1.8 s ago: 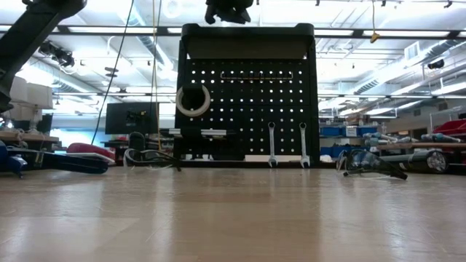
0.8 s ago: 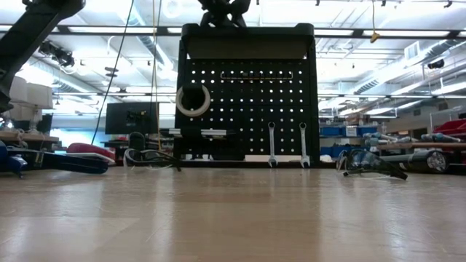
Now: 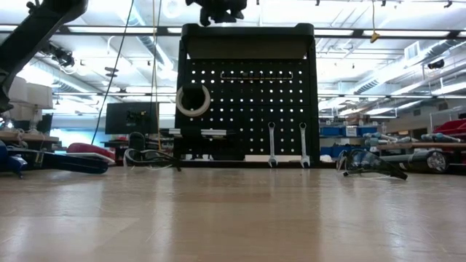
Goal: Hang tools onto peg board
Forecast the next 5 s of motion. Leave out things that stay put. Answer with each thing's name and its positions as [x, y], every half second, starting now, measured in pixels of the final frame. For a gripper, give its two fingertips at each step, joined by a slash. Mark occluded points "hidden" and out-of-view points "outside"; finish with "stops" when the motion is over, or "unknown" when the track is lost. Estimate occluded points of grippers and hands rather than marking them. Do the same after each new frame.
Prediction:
robot's left gripper: [237, 18]/[244, 15] [241, 39]/[248, 36] [244, 29]/[250, 27] outside outside outside outside [220, 8]/[227, 12] [210, 20]/[214, 24] [245, 14]/[247, 17] outside

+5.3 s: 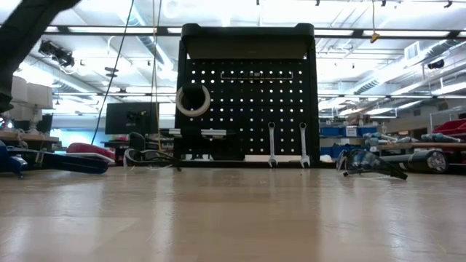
robot's left gripper: outside outside outside outside outside outside outside outside [213, 22]/[216, 25] [223, 25]/[224, 27] [251, 1]/[253, 3]
robot's right gripper: outside [256, 10]/[257, 11] [253, 22]/[256, 24] [254, 33]/[258, 36] [255, 42]/[260, 44] [261, 43]/[263, 44] [261, 39]/[261, 39] outside outside outside outside

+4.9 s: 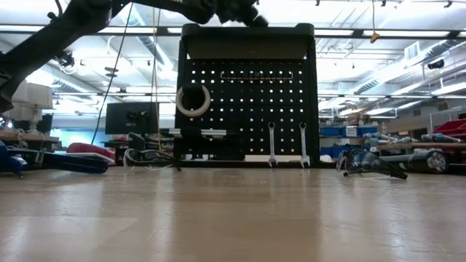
robot's left gripper: [253, 9]/[254, 11] [246, 7]/[248, 8] [257, 10]/[259, 12] outside outside outside outside outside stops
robot's right gripper: outside outside outside outside outside outside [237, 10]/[246, 12] [254, 35]/[263, 37] [261, 44]/[269, 47] [262, 47]/[269, 50] [267, 43]/[272, 46]

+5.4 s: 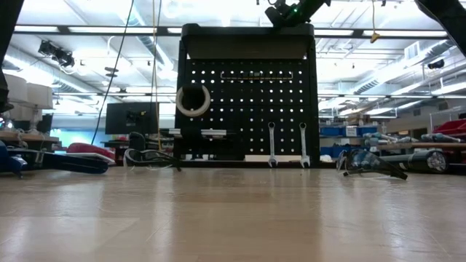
blue-handled screwdriver: hidden hidden hidden hidden hidden [257, 129] [253, 145] [250, 162] [249, 168] stops
robot's right gripper: [267, 43]/[271, 45] [266, 19]/[270, 22] outside outside/[264, 1] [252, 74]/[254, 81] [240, 139]/[244, 142] [247, 166]/[253, 172] [256, 84]/[263, 97] [268, 58]/[275, 71] [256, 35]/[264, 46] [245, 33]/[257, 47]

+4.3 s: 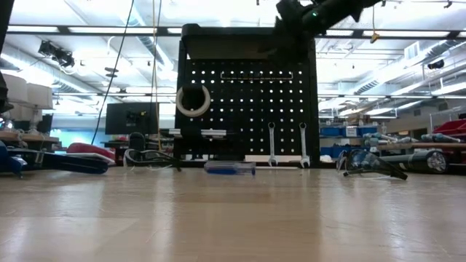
robot's left gripper: outside outside outside outside outside outside outside outside outside outside [179, 9]/[180, 9]
robot's right gripper: [259, 47]/[266, 57] [252, 27]/[260, 39] [230, 44]/[248, 54] [233, 37]/[251, 44] [245, 56]/[265, 63] [250, 58]/[271, 55] [259, 74]/[267, 54] [268, 82]/[270, 60] [267, 77]/[269, 55] [268, 79]/[270, 57] [266, 88]/[268, 67]

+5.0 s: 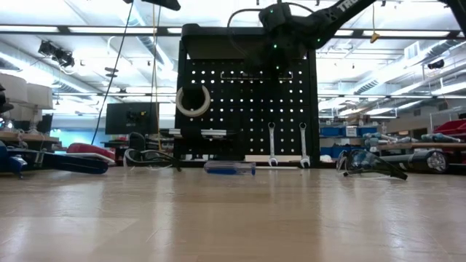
robot's right gripper: [266, 88]/[268, 67] [267, 92]/[270, 71] [264, 97]/[266, 76] [256, 94]/[259, 73] [232, 76]/[238, 54] [241, 75]/[251, 56] [243, 83]/[253, 65] [238, 84]/[247, 67] [238, 81]/[249, 64] [238, 75]/[249, 58] [240, 72]/[250, 51]

